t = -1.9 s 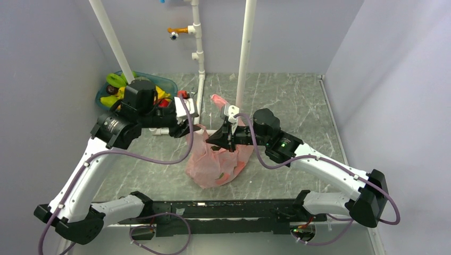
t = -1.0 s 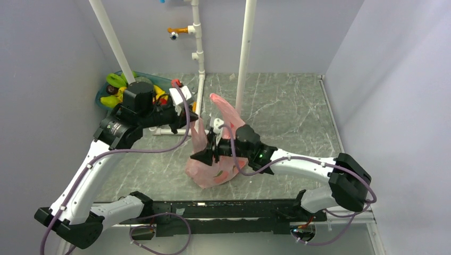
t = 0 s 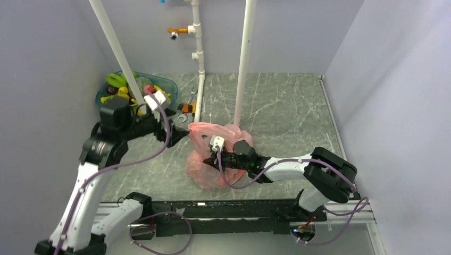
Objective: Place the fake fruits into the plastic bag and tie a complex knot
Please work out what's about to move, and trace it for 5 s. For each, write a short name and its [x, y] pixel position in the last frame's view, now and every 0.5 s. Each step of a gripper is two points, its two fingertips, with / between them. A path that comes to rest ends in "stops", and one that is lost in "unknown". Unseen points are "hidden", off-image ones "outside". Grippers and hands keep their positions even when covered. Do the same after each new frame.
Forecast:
robot's left gripper: [177, 113]/[190, 131] [185, 140]/[198, 148] [197, 140]/[205, 144] [199, 140]/[211, 145] [204, 143]/[204, 143] [205, 146]/[205, 146] [204, 144]/[204, 144] [206, 132]/[206, 132] [207, 144]/[207, 144] [215, 144]/[215, 144] [217, 146]/[217, 146]
robot's right gripper: [203, 161]/[203, 161] [202, 157]/[202, 157] [201, 155]/[202, 154] [202, 155]/[203, 154] [207, 156]/[215, 138] [231, 133]/[237, 113] [231, 143]/[231, 143] [227, 155]/[231, 148] [228, 148]/[234, 135] [223, 151]/[228, 136] [222, 150]/[229, 134]

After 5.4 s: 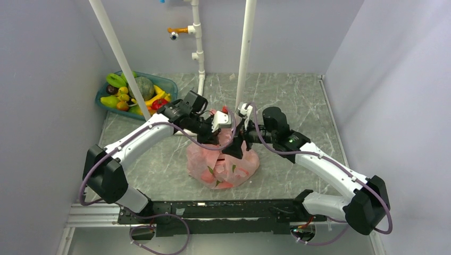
robot's left gripper: [219, 144]/[219, 144] [213, 139]/[213, 145] [221, 140]/[221, 145] [226, 146]/[226, 146] [225, 140]/[225, 147] [202, 115]/[203, 132] [209, 114]/[208, 129] [210, 116]/[208, 131] [208, 127]/[208, 127] [220, 168]/[220, 168] [222, 149]/[222, 149]
robot's right gripper: [222, 150]/[230, 134] [228, 140]/[229, 140] [227, 144]/[229, 140] [227, 157]/[234, 142] [228, 150]/[229, 149] [229, 149]/[229, 149] [228, 151]/[228, 151] [228, 150]/[228, 150] [229, 147]/[229, 146] [229, 142]/[229, 142] [228, 146]/[228, 146]

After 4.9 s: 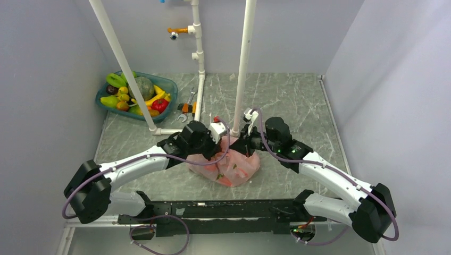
robot's left gripper: [221, 149]/[221, 149] [226, 148]/[226, 148] [227, 147]/[227, 147] [224, 142]/[224, 142] [230, 149]/[230, 149] [230, 155]/[230, 155] [234, 152]/[234, 152] [235, 152]/[235, 152] stops
robot's right gripper: [229, 146]/[229, 146] [222, 149]/[227, 139] [246, 129]/[249, 126] [232, 156]/[237, 147] [219, 155]/[226, 145] [237, 146]/[241, 141] [222, 157]/[228, 145] [219, 156]/[226, 142] [243, 145]/[247, 139] [238, 150]/[240, 143] [237, 151]/[237, 148]

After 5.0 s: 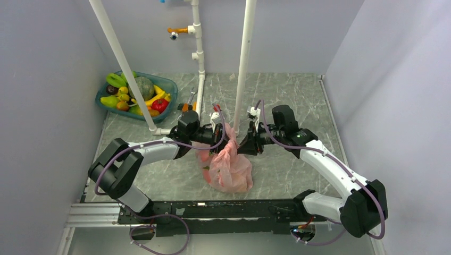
robot's left gripper: [238, 153]/[238, 153] [234, 151]/[234, 156] [207, 142]/[209, 161] [219, 149]/[221, 168] [211, 151]/[211, 151] [185, 161]/[185, 161] [182, 143]/[182, 143] [178, 152]/[178, 152] [187, 153]/[187, 153] [191, 151]/[192, 153] [181, 146]/[181, 146]
robot's right gripper: [237, 151]/[238, 148] [239, 151]/[239, 151] [239, 150]/[239, 150] [237, 151]/[237, 151] [241, 149]/[242, 149] [260, 155]/[260, 154] [264, 147]/[264, 147] [268, 163]/[269, 158] [251, 168]/[254, 151] [254, 165]/[254, 164] [263, 154]/[263, 154]

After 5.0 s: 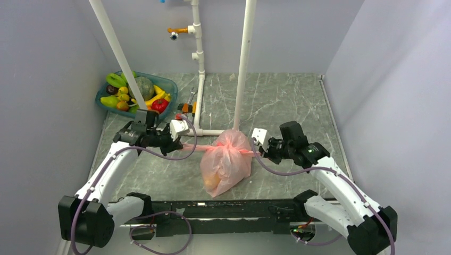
pink plastic bag with fake fruits: [225, 161] [225, 153] [225, 157] [223, 157] [222, 156] [221, 156] [216, 153] [201, 163] [201, 166] [203, 164] [214, 159]
robot's left gripper: [181, 147]/[181, 147] [178, 136]/[178, 136] [176, 148]/[176, 148] [176, 155]/[176, 155] [174, 157]/[174, 157] [172, 157]/[172, 157] [169, 149]/[169, 149] [152, 140]/[152, 140] [164, 150]/[164, 150] stops
robot's right gripper: [263, 155]/[263, 155] [266, 147]/[266, 147] [266, 152]/[266, 152] [266, 161]/[266, 161] [267, 163]/[267, 163] [266, 161]/[266, 160] [268, 155]/[268, 155] [290, 155]/[290, 155] [253, 170]/[255, 151] [234, 188]/[234, 171] [257, 149]/[257, 149]

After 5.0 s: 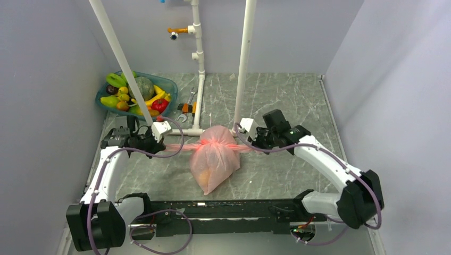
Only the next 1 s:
robot's left gripper: [165, 148]/[165, 148] [164, 147]/[170, 163] [141, 124]/[158, 135]
robot's right gripper: [257, 149]/[257, 149] [259, 167]/[265, 151] [267, 138]/[282, 124]

